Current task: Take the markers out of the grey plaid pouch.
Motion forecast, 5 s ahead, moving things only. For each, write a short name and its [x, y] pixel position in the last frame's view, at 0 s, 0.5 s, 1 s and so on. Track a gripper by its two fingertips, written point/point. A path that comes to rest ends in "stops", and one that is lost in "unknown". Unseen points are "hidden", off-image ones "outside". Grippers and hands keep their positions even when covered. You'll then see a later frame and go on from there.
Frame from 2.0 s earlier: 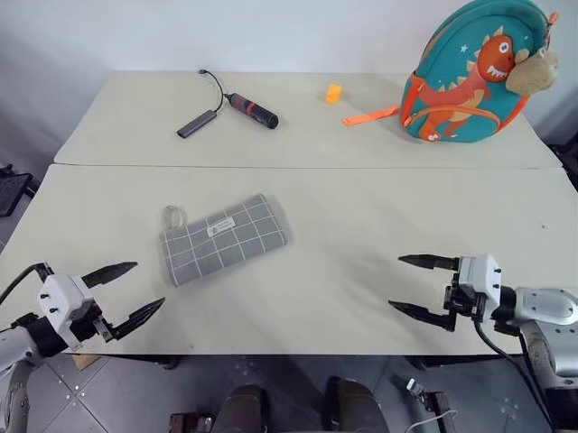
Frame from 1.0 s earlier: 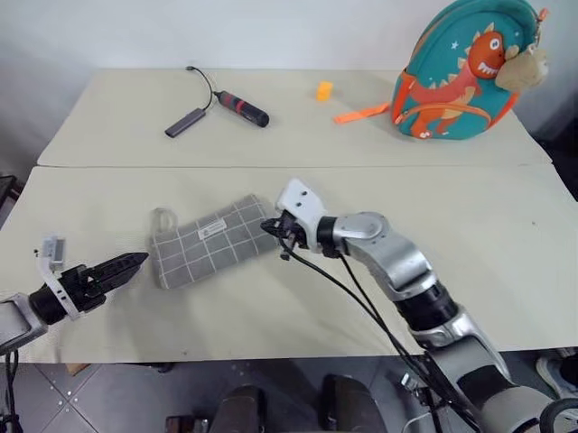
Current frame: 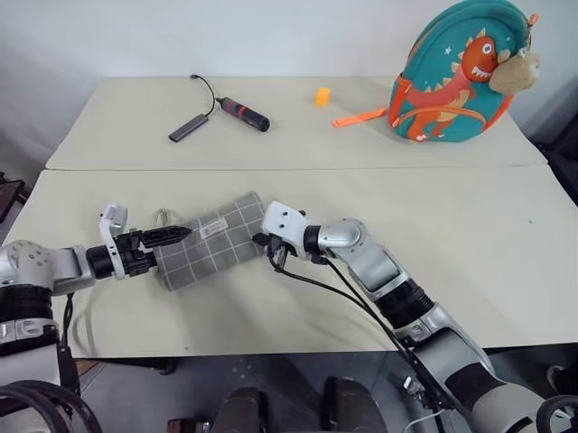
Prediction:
grey plaid pouch: [215, 241] [213, 244] [237, 202] [278, 208] [326, 242] [339, 251] [340, 252] [331, 249] [310, 241] [294, 226] [299, 233]
left gripper: [179, 243]/[192, 231] [195, 256]/[202, 253] [217, 228]/[224, 223] [255, 224]/[261, 224] [290, 242]/[295, 246] [299, 250]/[303, 255] [298, 253]/[303, 258] [293, 253]/[298, 257] [281, 253]/[285, 255] [269, 246]/[273, 246] [272, 249]/[276, 249]
right gripper: [255, 235]/[252, 239] [256, 236]/[254, 239] [309, 227]/[305, 247] [351, 226]/[345, 253] [314, 229]/[307, 241] [274, 235]/[270, 238] [260, 229]/[256, 230] [276, 204]/[273, 205] [316, 158]/[314, 158] [385, 137]/[383, 137] [410, 199]/[407, 197]

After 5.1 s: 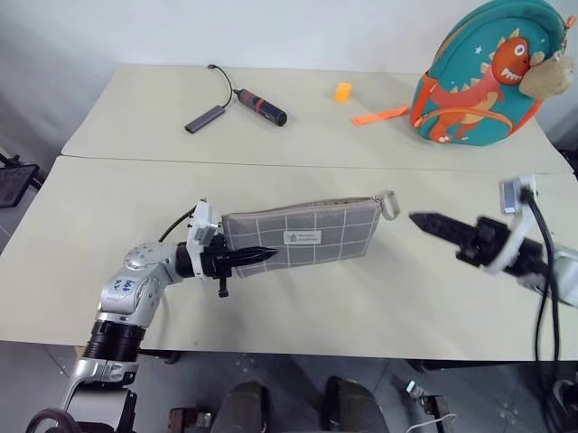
grey plaid pouch: [302, 235] [328, 242] [350, 252] [354, 258] [355, 261] [353, 265] [350, 261] [348, 258] [346, 263] [347, 264] [355, 266]
left gripper: [274, 250]/[278, 251] [297, 253]/[301, 256] [316, 258]/[320, 261] [320, 264]/[324, 268] [319, 264]/[323, 269] [318, 263]/[322, 268] [320, 261]/[324, 266] [323, 261]/[327, 265] [323, 264]/[327, 269] [323, 265]/[327, 270] [327, 269]/[331, 274]
right gripper: [411, 217]/[408, 215] [461, 222]/[459, 221] [388, 224]/[386, 228] [347, 235]/[345, 238] [350, 243]/[349, 246] [354, 261]/[355, 268] [337, 257]/[338, 266] [329, 257]/[331, 269] [316, 262]/[319, 275] [320, 261]/[322, 275] [336, 260]/[339, 276]

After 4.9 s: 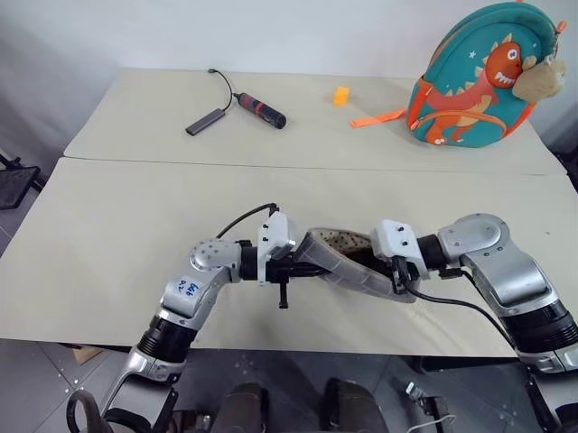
grey plaid pouch: [355, 264] [353, 274] [363, 270] [366, 274] [362, 276] [352, 274] [345, 270] [345, 277] [342, 280] [337, 276] [332, 271]
green highlighter: hidden hidden hidden hidden hidden hidden [353, 263] [368, 248] [427, 219] [450, 240] [472, 261]
black marker with red cap: hidden hidden hidden hidden hidden hidden [365, 265] [370, 289] [363, 290] [356, 281] [348, 272]
left gripper: [328, 266]/[331, 271] [326, 282]/[330, 288] [314, 272]/[315, 289] [320, 257]/[320, 279] [325, 262]/[329, 278] [318, 270]/[321, 275] [306, 270]/[309, 275] [301, 274]/[304, 279] [296, 279]/[300, 284] [292, 273]/[296, 277] [288, 268]/[292, 271]
right gripper: [336, 257]/[339, 273] [336, 271]/[340, 286] [338, 264]/[342, 280] [338, 267]/[342, 283] [337, 268]/[341, 284] [343, 262]/[347, 280] [355, 248]/[358, 272] [364, 231]/[360, 252] [418, 199]/[412, 215] [405, 209]/[403, 227] [393, 219]/[395, 238]

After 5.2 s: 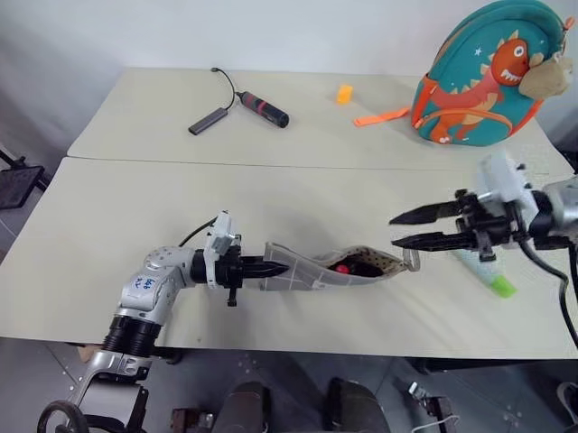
grey plaid pouch: [330, 269] [327, 268] [325, 266] [321, 264] [317, 262] [316, 265] [312, 272] [303, 270] [256, 259] [147, 239] [126, 233]
black marker with red cap: [345, 269] hidden hidden hidden hidden [373, 248] [435, 250] [445, 267] stops
left gripper: [286, 265]/[290, 268] [287, 266]/[291, 269] [288, 267]/[291, 269] [288, 267]/[291, 270] [286, 266]/[290, 269] [281, 269]/[285, 272] [270, 276]/[274, 278] [259, 273]/[263, 274] [216, 268]/[219, 267] [116, 264]/[118, 259] [104, 266]/[113, 272]
right gripper: [388, 223]/[391, 243] [360, 249]/[362, 259] [334, 259]/[337, 269] [316, 264]/[320, 274] [322, 257]/[324, 269] [368, 237]/[366, 251] [424, 237]/[418, 247] [439, 235]/[428, 258] [445, 214]/[431, 256] [446, 248]/[430, 296] [427, 263]/[418, 315]

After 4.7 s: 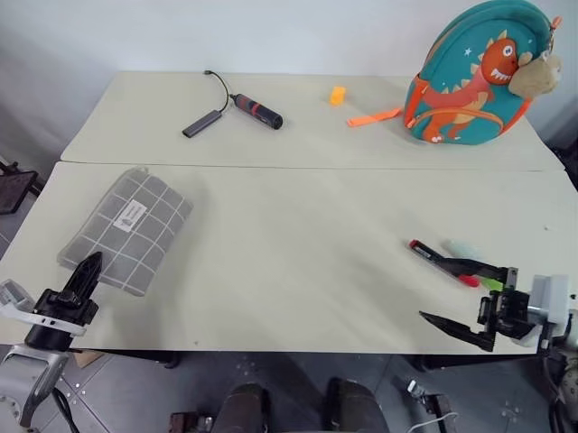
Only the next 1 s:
left gripper: [99, 258]/[101, 252] [108, 272]/[120, 286] [116, 286]/[140, 321]
right gripper: [430, 261]/[419, 312] [425, 265]/[417, 317] [420, 269]/[414, 321]

